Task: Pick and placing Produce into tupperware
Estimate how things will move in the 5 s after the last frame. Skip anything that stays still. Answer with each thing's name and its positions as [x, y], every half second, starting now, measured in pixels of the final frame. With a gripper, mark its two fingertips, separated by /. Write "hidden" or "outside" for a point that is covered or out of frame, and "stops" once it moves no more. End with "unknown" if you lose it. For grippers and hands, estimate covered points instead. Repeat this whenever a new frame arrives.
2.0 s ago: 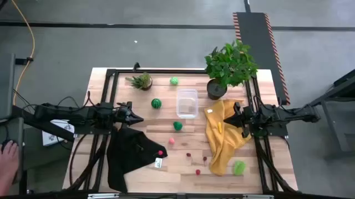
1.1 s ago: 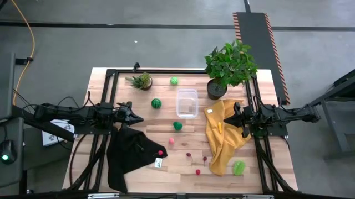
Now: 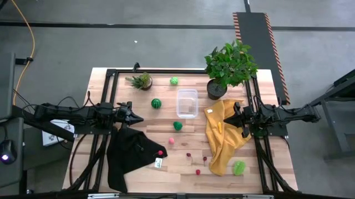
robot's right gripper: [223, 121]/[223, 121] [223, 121]/[223, 121] [223, 121]/[223, 121] [225, 119]/[225, 119] [226, 108]/[226, 108] [251, 84]/[251, 84] [241, 86]/[241, 86] [225, 114]/[225, 114] [229, 135]/[229, 135] [239, 153]/[239, 153] [239, 162]/[245, 162]

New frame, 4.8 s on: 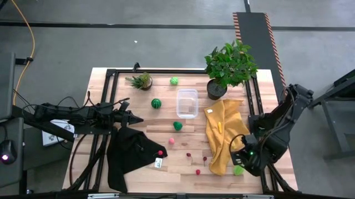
robot's right gripper: [242, 161]/[245, 161] [234, 163]/[241, 162] [239, 165]/[241, 159] [243, 165]/[239, 157] [244, 176]/[235, 167] [245, 178]/[236, 170] [246, 171]/[237, 164] [245, 173]/[236, 166] [245, 174]/[235, 167] [245, 174]/[233, 166] [244, 170]/[233, 162]

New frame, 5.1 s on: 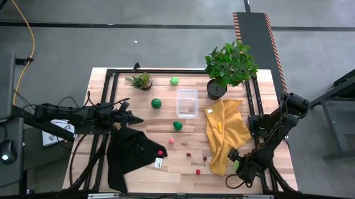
light green toy lettuce: [239, 167] [239, 167] [239, 167] [240, 168] [239, 173] [230, 173] [220, 167] [207, 159] [191, 133] [186, 122] [184, 115]
robot's right gripper: [245, 169]/[234, 161] [244, 171]/[234, 164] [243, 171]/[235, 165] [243, 170]/[235, 165] [243, 176]/[235, 170] [233, 178]/[226, 171] [222, 168]/[216, 161] [210, 165]/[204, 156] [191, 137]/[189, 126] [188, 122]/[189, 112] [185, 118]/[186, 109]

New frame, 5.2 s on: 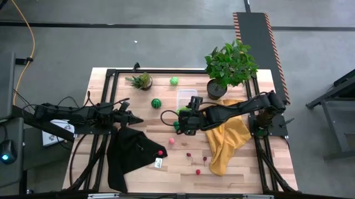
light green toy lettuce: [184, 112] [186, 111] [189, 110] [189, 106] [189, 103] [189, 102] [189, 102] hidden hidden hidden hidden
robot's right gripper: [184, 116]/[186, 108] [187, 113]/[190, 105] [190, 112]/[194, 105] [189, 109]/[194, 103] [186, 105]/[192, 100] [185, 104]/[191, 100] stops

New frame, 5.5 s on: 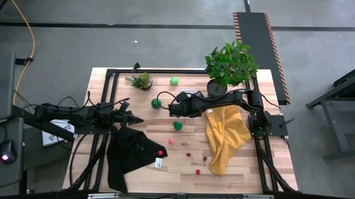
robot's right gripper: [182, 103]/[191, 98] [182, 104]/[190, 99] [181, 105]/[189, 100] [175, 105]/[183, 99] [179, 118]/[187, 111] [193, 126]/[202, 120] [210, 137]/[219, 131] [217, 138]/[227, 134] [212, 134]/[222, 132] [213, 130]/[223, 129] [213, 128]/[222, 127]

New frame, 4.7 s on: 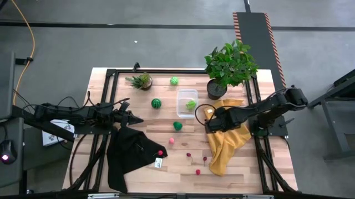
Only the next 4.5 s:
robot's right gripper: [213, 128]/[222, 127] [213, 128]/[223, 127] [214, 129]/[222, 128] [216, 128]/[222, 127] [215, 128]/[222, 128] [216, 128]/[221, 128] [218, 128]/[220, 128] [218, 128]/[219, 128] [217, 128]/[218, 127] [210, 133]/[211, 132]

